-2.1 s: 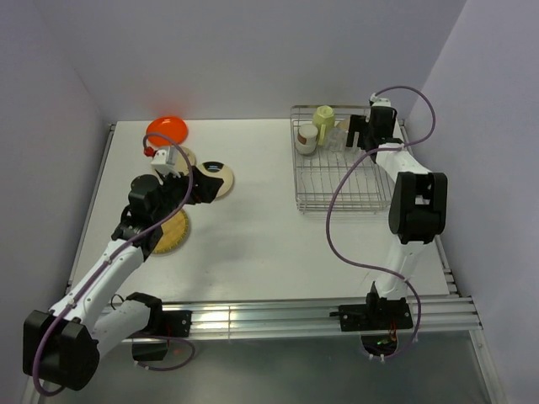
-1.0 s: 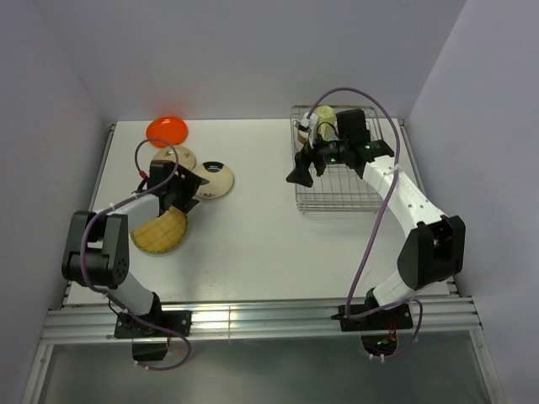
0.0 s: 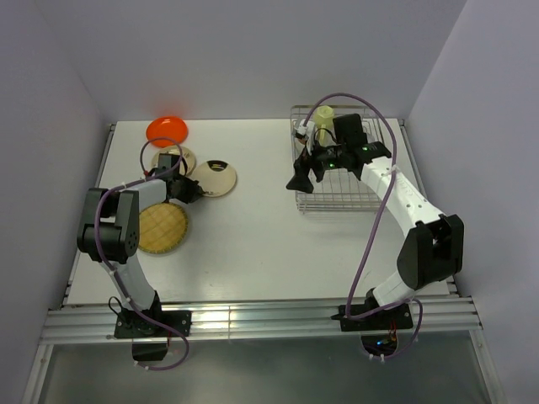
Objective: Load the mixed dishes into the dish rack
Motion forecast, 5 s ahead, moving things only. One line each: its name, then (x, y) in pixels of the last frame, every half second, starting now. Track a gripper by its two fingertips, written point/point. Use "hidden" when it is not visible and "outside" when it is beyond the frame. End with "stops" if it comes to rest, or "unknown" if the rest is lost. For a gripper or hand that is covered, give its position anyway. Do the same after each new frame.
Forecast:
cream plate with black patch: (215, 178) (228, 180) (234, 179) (236, 181) (260, 162) (294, 133) (307, 149) (309, 163) (308, 168) stops
robot's left gripper: (202, 194)/(203, 193) (213, 194)/(214, 193) (218, 190)/(218, 189) (220, 193)/(220, 192) (213, 192)/(219, 173) (162, 170)/(181, 154) (165, 187)/(184, 171) (163, 191)/(182, 175) (163, 192)/(182, 175) (162, 194)/(181, 177) (155, 196)/(173, 176)
robot's right gripper: (286, 186)/(294, 166) (279, 213)/(274, 184) (246, 214)/(240, 186) (240, 192)/(239, 190) (240, 188)/(240, 187) (280, 126)/(281, 125) (306, 152)/(307, 152) (305, 161)/(307, 161) (305, 162)/(307, 162) (297, 165)/(309, 165) (285, 159)/(307, 150)

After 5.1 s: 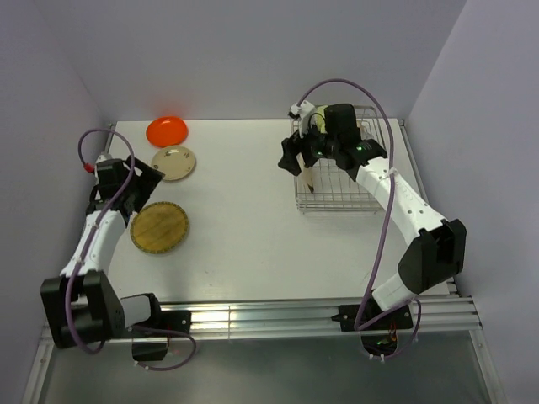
beige patterned plate: (174, 162) (174, 162) (175, 162) (182, 163) (211, 167) (240, 171) (243, 175) (241, 169) (266, 159) (318, 147) (321, 157)
robot's left gripper: (148, 196)/(162, 175) (158, 191)/(165, 172) (158, 178)/(161, 169) (164, 175)/(164, 175) (198, 175)/(198, 175) (223, 181)/(223, 181) (222, 183)/(222, 183) (208, 181)/(218, 168) (161, 163)/(182, 152) (158, 196)/(179, 184) (156, 199)/(177, 186)
robot's right gripper: (279, 165)/(294, 149) (276, 187)/(280, 167) (275, 188)/(279, 168) (279, 193)/(278, 169) (257, 216)/(249, 186) (244, 195)/(240, 170) (244, 184)/(243, 182) (244, 186)/(243, 184) (255, 123)/(257, 121) (315, 139)/(317, 139) (318, 151)/(320, 152)

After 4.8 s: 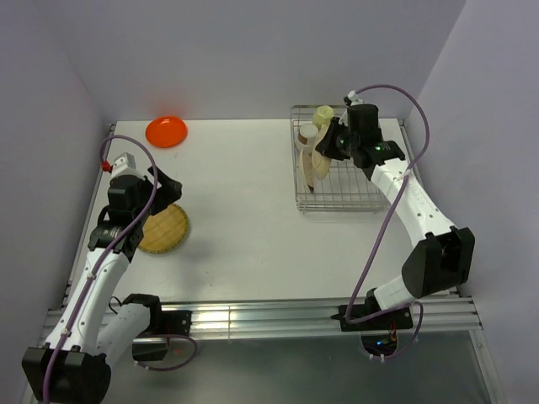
beige patterned plate: (322, 152) (319, 162) (317, 169) (317, 171) (317, 171) (317, 171) (317, 171) (317, 171) hidden (317, 171) (317, 171)
yellow woven plate: (159, 227) (159, 227) (159, 227) (159, 227) (159, 227) (159, 227) (155, 226) (192, 200) (221, 191) hidden hidden
robot's left gripper: (157, 196)/(179, 184) (155, 202)/(176, 189) (155, 203)/(176, 190) (156, 207)/(177, 193) (171, 228)/(191, 220) (174, 226)/(192, 227) (174, 225)/(176, 225) (203, 190)/(206, 190) (228, 181)/(231, 180) (238, 184)/(240, 184) (243, 190)/(245, 190)
robot's right gripper: (318, 148)/(320, 148) (316, 157)/(317, 157) (311, 167)/(314, 167) (305, 166)/(322, 166) (294, 164)/(309, 149) (288, 179)/(299, 164) (287, 182)/(298, 167) (288, 194)/(289, 172) (283, 231)/(266, 207) (255, 227)/(232, 216) (247, 212)/(225, 203)

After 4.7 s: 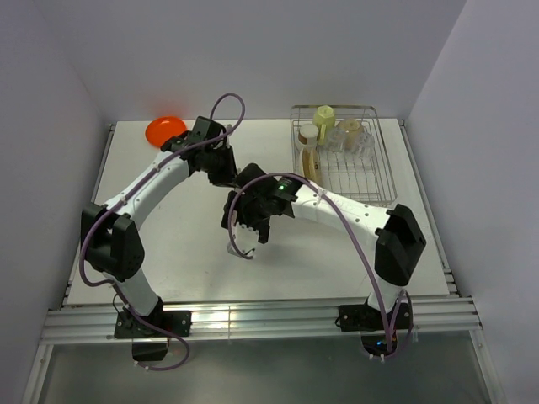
yellow woven plate: hidden hidden (229, 210) (232, 212) (236, 204) (295, 113) (332, 135) (332, 149) (327, 160) (327, 164) (326, 166)
robot's left gripper: (240, 186)/(241, 186) (245, 193)/(247, 192) (245, 199)/(247, 199) (219, 194)/(242, 194) (161, 167)/(188, 156) (167, 169)/(192, 157) (170, 179)/(194, 166) stops
robot's right gripper: (248, 220)/(225, 210) (249, 214)/(233, 208) (241, 214)/(239, 214) (244, 221)/(243, 220) (244, 214)/(243, 213) (291, 117)/(292, 116) (333, 129)/(334, 129) (330, 143)/(331, 143) (323, 155)/(324, 155) (326, 161)/(327, 161) (318, 162)/(329, 162)

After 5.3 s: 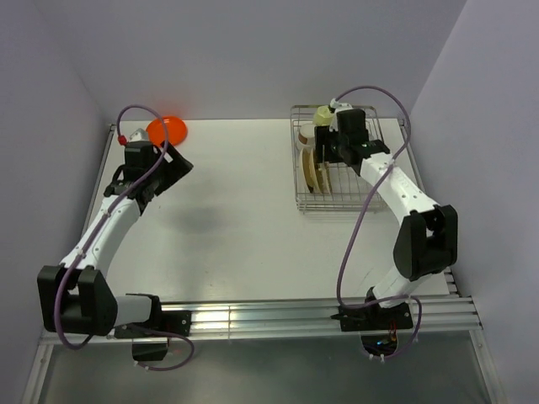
orange plate: (167, 131) (167, 131) (166, 131) (166, 131) (183, 139) (208, 152) (227, 162) (228, 163) (235, 164) (252, 142) (307, 135)
robot's left gripper: (171, 180)/(191, 165) (166, 166)/(171, 149) (160, 147)/(161, 134) (160, 144)/(160, 143) (174, 160)/(174, 159) (198, 164)/(198, 163) (212, 173)/(212, 173) (213, 175)/(213, 175) (210, 180)/(216, 167) (160, 163)/(179, 152) (149, 186)/(171, 175)
robot's right gripper: (315, 155)/(335, 153) (303, 173)/(313, 154) (309, 177)/(316, 158) (314, 170)/(321, 149) (306, 188)/(300, 159) (251, 187)/(239, 161) (244, 183)/(232, 161) (241, 174)/(239, 171) (247, 172)/(247, 171) (270, 130)/(270, 128) (343, 120)/(344, 120)

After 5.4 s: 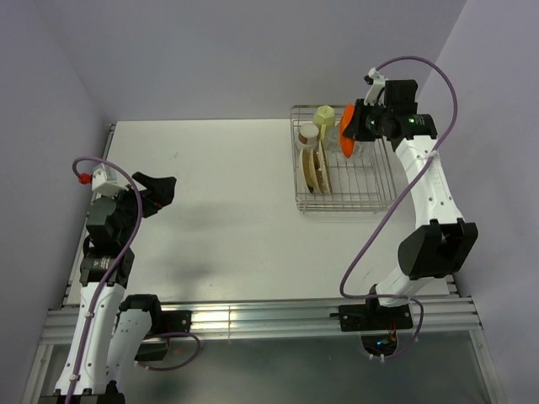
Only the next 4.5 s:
orange plate: (348, 130) (340, 149) (337, 161) (335, 170) stops
robot's left gripper: (151, 189)/(173, 178) (153, 196)/(174, 183) (156, 197)/(176, 185) (156, 200)/(176, 189) (156, 202)/(177, 190) (153, 184)/(177, 176) (163, 190)/(185, 182) (166, 199)/(187, 190) (164, 202)/(185, 192) (164, 207)/(184, 196)
robot's right gripper: (344, 134)/(345, 134) (337, 151)/(338, 151) (334, 167)/(335, 166) (328, 173)/(336, 172) (330, 167)/(347, 164) (357, 136)/(385, 132) (371, 153)/(401, 153) (383, 168)/(415, 170) (387, 172)/(421, 177) (387, 173)/(421, 179)

